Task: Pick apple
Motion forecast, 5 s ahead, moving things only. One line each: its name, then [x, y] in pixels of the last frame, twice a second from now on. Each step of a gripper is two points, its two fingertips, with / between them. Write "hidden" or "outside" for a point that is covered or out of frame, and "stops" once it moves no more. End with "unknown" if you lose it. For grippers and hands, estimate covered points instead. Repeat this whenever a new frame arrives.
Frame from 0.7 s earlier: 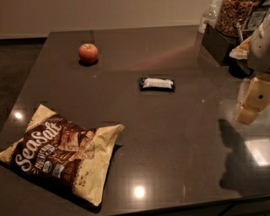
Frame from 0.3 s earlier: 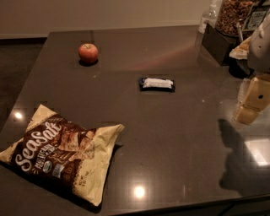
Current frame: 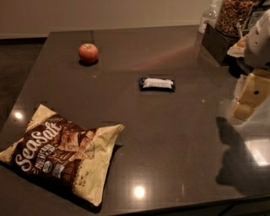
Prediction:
robot gripper: [235, 122]/[228, 53] [211, 105]/[210, 43] [188, 93]/[193, 36] [166, 82]/[175, 32] [145, 72]/[157, 28] [131, 69]/[145, 28] [117, 67]/[132, 29] [109, 66]/[123, 29] [101, 65]/[116, 29] [94, 63]/[109, 30] [89, 64]/[104, 31]

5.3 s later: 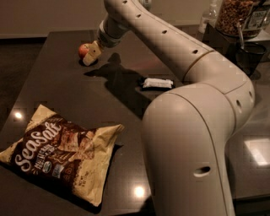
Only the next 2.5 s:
red apple: [88, 53] [88, 53] [88, 53] [88, 53] [87, 53] [82, 48]
robot gripper: [86, 65]/[100, 33] [84, 64]/[96, 37] [82, 64]/[92, 41] [81, 63]/[89, 45] [82, 60]/[88, 47] [79, 56]/[85, 42]

